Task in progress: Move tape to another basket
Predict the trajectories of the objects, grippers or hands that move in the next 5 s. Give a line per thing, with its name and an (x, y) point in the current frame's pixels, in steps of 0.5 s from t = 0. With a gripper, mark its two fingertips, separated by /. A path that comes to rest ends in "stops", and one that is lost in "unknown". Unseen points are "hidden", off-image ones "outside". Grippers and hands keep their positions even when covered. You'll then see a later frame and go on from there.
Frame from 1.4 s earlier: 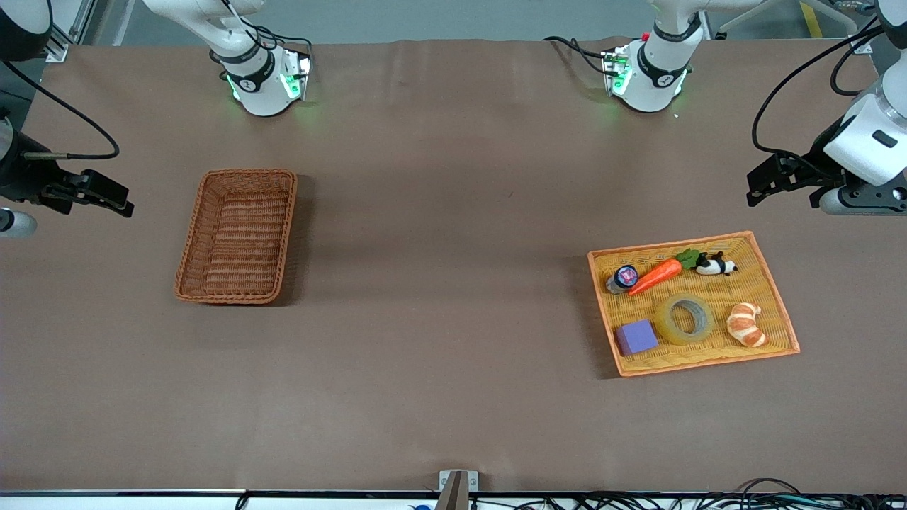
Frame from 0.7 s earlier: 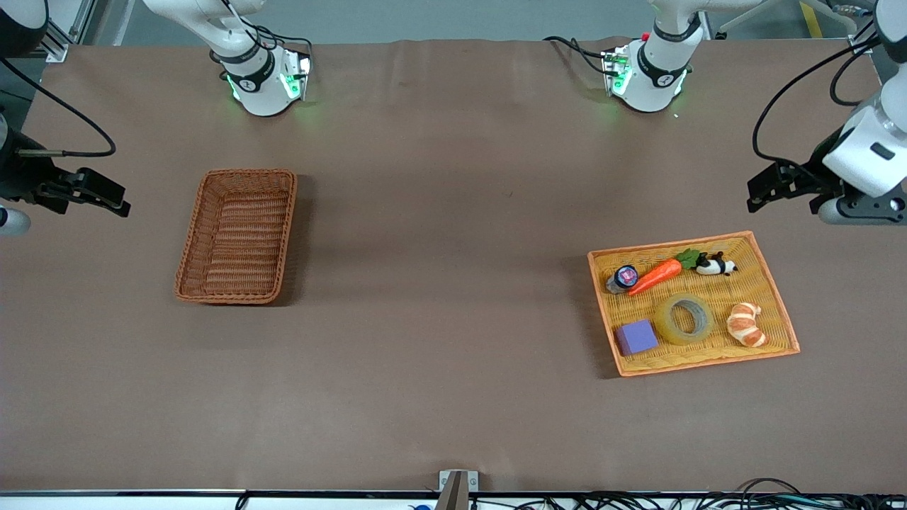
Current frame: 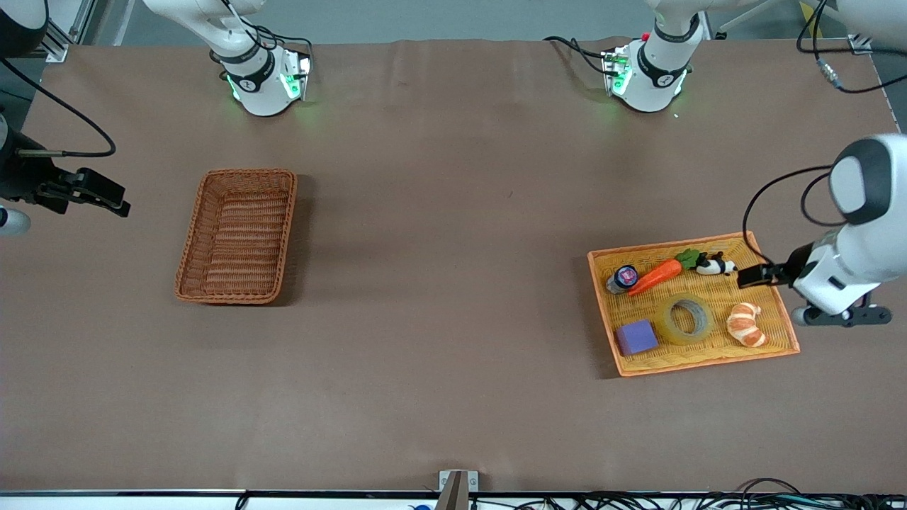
yellowish tape roll: (685, 319) (685, 319) (685, 319) (685, 319) (701, 326) (707, 316) (642, 291) (535, 275) (452, 267) (425, 265) (412, 262)
robot's left gripper: (742, 283)/(788, 283) (705, 303)/(744, 303) (688, 309)/(725, 308) (692, 314)/(710, 313) (710, 332)/(719, 332) (734, 319)/(744, 319) (672, 300)/(683, 302) (541, 279)/(551, 281) (454, 266)/(464, 268) (438, 265)/(446, 267) (430, 260)/(438, 262)

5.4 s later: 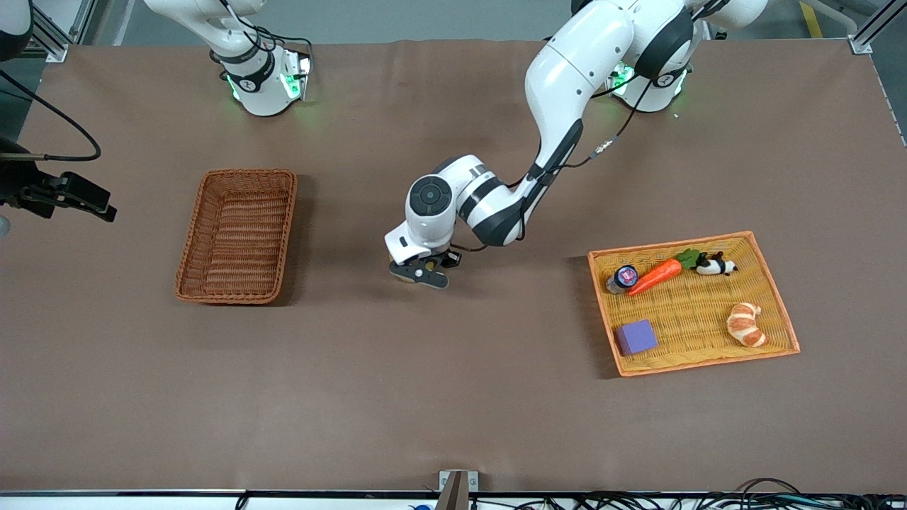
yellowish tape roll: (405, 261) (405, 261) (405, 261) (405, 261) (405, 261) (405, 261) (405, 261) (405, 261) (383, 275) (302, 272) (248, 255)
robot's left gripper: (426, 261)/(434, 264) (408, 266)/(423, 271) (403, 273)/(445, 284) (508, 285)/(556, 298) (614, 303)/(667, 313) (663, 269)/(719, 276) (689, 213)/(745, 217) (711, 202)/(766, 205) (724, 219)/(780, 222) (721, 216)/(777, 216) (720, 211)/(776, 211)
robot's right gripper: (54, 213)/(111, 216) (61, 213)/(118, 215) (115, 231)/(170, 230) (268, 248)/(313, 242) (335, 259)/(375, 255) (368, 266)/(404, 261) (370, 268)/(405, 261) (383, 269)/(393, 266) (366, 281)/(374, 279) (264, 280)/(274, 279) (194, 269)/(205, 267)

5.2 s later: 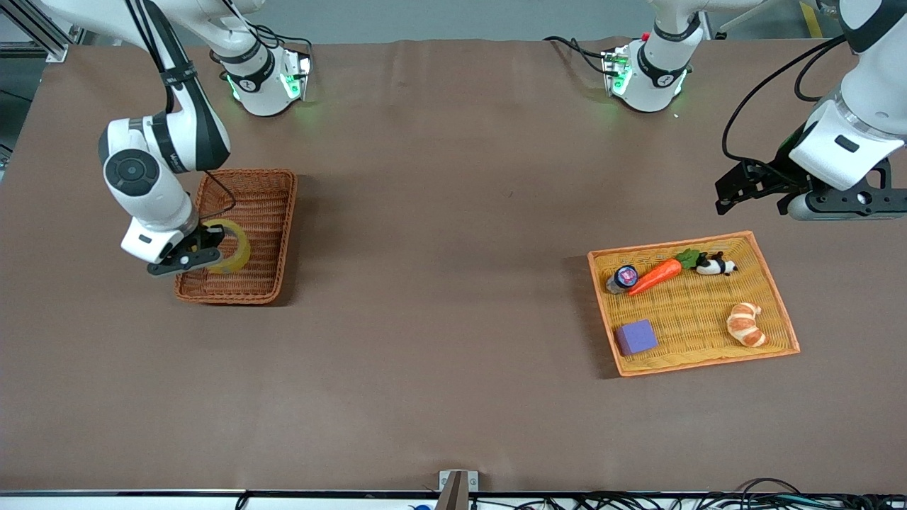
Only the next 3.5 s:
yellowish tape roll: (222, 246) (236, 233) stops
robot's right gripper: (195, 255)/(204, 253) (210, 241)/(219, 239) (209, 243)/(224, 239) (167, 265)/(211, 256) (101, 259)/(156, 255) (8, 213)/(73, 215) (2, 199)/(68, 200) (7, 200)/(73, 201)

